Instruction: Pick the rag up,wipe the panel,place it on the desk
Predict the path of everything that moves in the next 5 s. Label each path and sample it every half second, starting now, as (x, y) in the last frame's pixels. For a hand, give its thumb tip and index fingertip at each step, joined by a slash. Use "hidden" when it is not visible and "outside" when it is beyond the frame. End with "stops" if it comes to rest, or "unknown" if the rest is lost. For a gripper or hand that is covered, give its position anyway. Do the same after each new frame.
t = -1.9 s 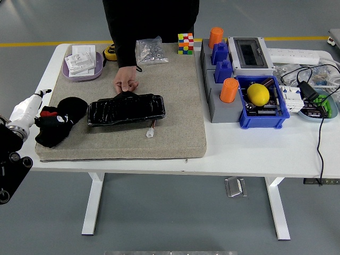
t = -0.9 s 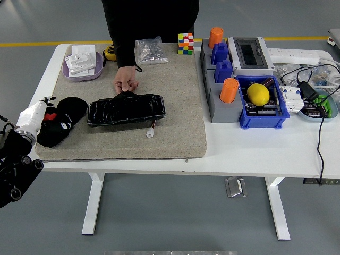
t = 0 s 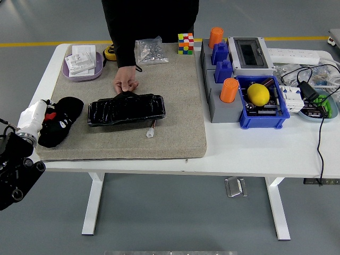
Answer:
black rag with red detail: (60, 121) (59, 117) (64, 111) (80, 110) (99, 110) (117, 110) (131, 111) (143, 114) (144, 115) (137, 115) (128, 113)
left robot hand: (69, 121)/(54, 107) (67, 116)/(54, 103) (73, 110)/(59, 95) (89, 110)/(76, 94) (107, 111)/(96, 94) (125, 112)/(116, 94) (139, 112)/(132, 92) (150, 116)/(145, 96) (152, 118)/(147, 98) (145, 118)/(139, 98) (135, 116)/(129, 97)

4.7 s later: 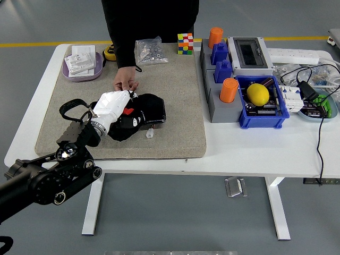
black rag with red detail: (134, 115) (125, 113) (110, 109) (95, 107) (87, 106) (101, 105) (115, 106) (132, 108) (146, 113) (143, 113) (130, 109)
left robot hand: (141, 118)/(135, 98) (132, 115)/(125, 96) (117, 110)/(107, 92) (101, 108)/(91, 90) (93, 107)/(82, 89) (107, 106)/(97, 88) (122, 107)/(113, 89) (139, 110)/(133, 92) (153, 117)/(149, 98) (149, 116)/(145, 97) (135, 112)/(130, 93)

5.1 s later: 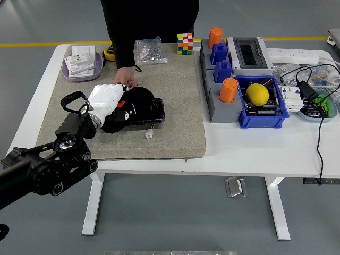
black rag with red detail: (127, 108) (108, 106) (93, 105) (84, 105) (94, 105) (112, 105) (130, 108) (142, 113) (145, 114) (132, 110) (115, 107)
left robot hand: (132, 111)/(127, 92) (114, 108)/(106, 90) (100, 107)/(91, 89) (90, 106)/(81, 89) (100, 106)/(92, 89) (118, 107)/(111, 89) (136, 110)/(131, 93) (148, 116)/(145, 97) (150, 117)/(148, 97) (137, 113)/(133, 95) (120, 109)/(114, 91)

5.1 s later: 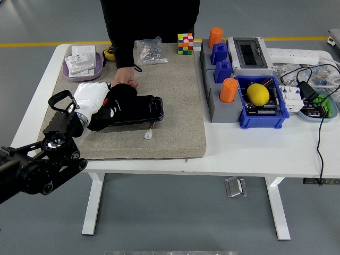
black rag with red detail: (112, 106) (98, 105) (80, 106) (65, 108) (61, 114) (60, 118) (60, 118) (64, 117) (69, 118) stops
left robot hand: (117, 108)/(110, 90) (104, 106)/(96, 89) (86, 107)/(77, 89) (72, 108)/(60, 91) (69, 114)/(56, 98) (70, 118)/(55, 103) (70, 118)/(54, 102) (71, 114)/(56, 93) (69, 106)/(50, 82) (65, 81)/(42, 60) (62, 62)/(39, 44)

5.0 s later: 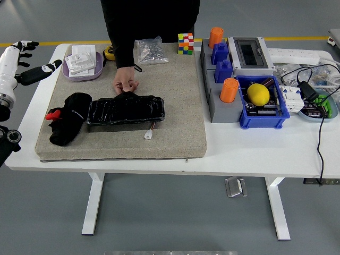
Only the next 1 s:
left robot hand: (62, 62)/(39, 44) (57, 51)/(37, 38) (51, 50)/(34, 41)

